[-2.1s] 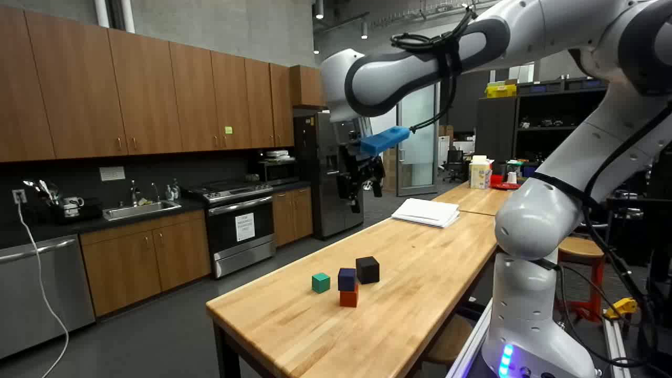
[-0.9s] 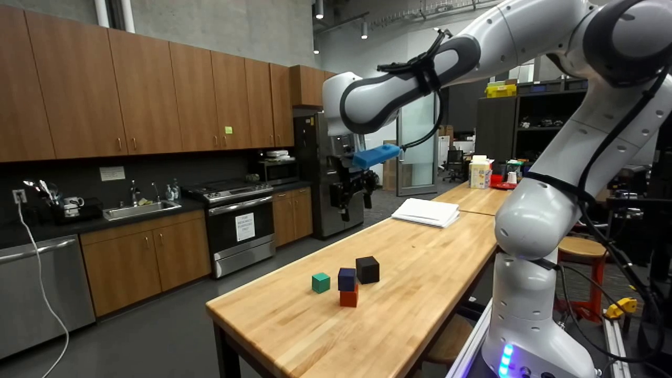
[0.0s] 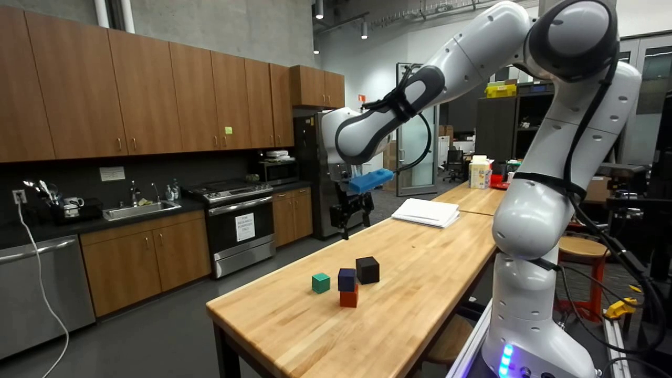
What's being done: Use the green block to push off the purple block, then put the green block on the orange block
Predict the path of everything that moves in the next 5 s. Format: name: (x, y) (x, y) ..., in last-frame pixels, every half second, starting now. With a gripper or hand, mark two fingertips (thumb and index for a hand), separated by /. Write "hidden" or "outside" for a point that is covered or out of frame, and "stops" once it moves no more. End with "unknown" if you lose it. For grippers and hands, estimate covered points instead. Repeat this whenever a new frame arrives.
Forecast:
green block: (320, 282) (320, 282) (320, 282) (320, 282) (320, 282) (320, 282) (321, 282) (321, 282) (317, 275) (316, 261) (332, 248)
gripper: (366, 228)/(347, 240) (367, 238)/(347, 249) (362, 247)/(343, 258) (349, 250)/(329, 261) (338, 253)/(319, 264) (335, 264)/(317, 275) (332, 273)/(314, 284) (328, 278)/(318, 285) (322, 275)/(312, 281) (320, 258)/(310, 265) (335, 245)/(326, 251)

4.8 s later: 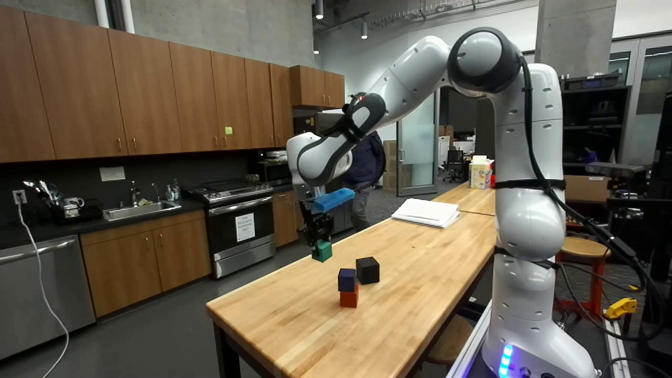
green block: (321, 251) (347, 244) (372, 249) (383, 263) (381, 274) (372, 282) (354, 282) (336, 281) (329, 275) (324, 271) (323, 272)
purple block: (348, 279) (348, 279) (348, 279) (348, 279) (348, 279) (346, 279) (337, 277) (325, 274) (319, 272) (307, 274) (288, 285)
orange block: (349, 295) (349, 295) (349, 295) (349, 295) (349, 295) (347, 295) (339, 292) (326, 289) stops
human hand: outside outside (301, 214)/(304, 217) (257, 225)/(261, 228) (103, 282)/(107, 288) (43, 306)/(48, 311) outside outside outside outside outside
gripper: (327, 249)/(318, 256) (351, 242)/(342, 249) (377, 247)/(369, 254) (388, 261)/(379, 268) (386, 272)/(377, 279) (378, 281)/(370, 289) (360, 281)/(352, 288) (340, 279)/(332, 286) (335, 272)/(326, 279) (329, 267)/(321, 274) (329, 269)/(320, 275)

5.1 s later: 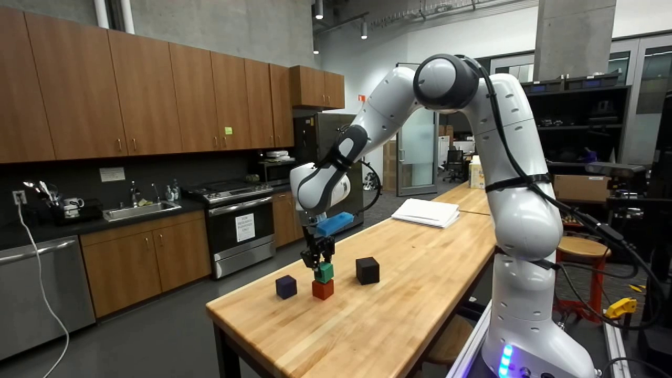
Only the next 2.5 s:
gripper: (329, 269)/(320, 276) (329, 272)/(320, 278) (327, 272)/(318, 278) (326, 271)/(317, 278) (322, 257)/(305, 269) (321, 232)/(302, 243)

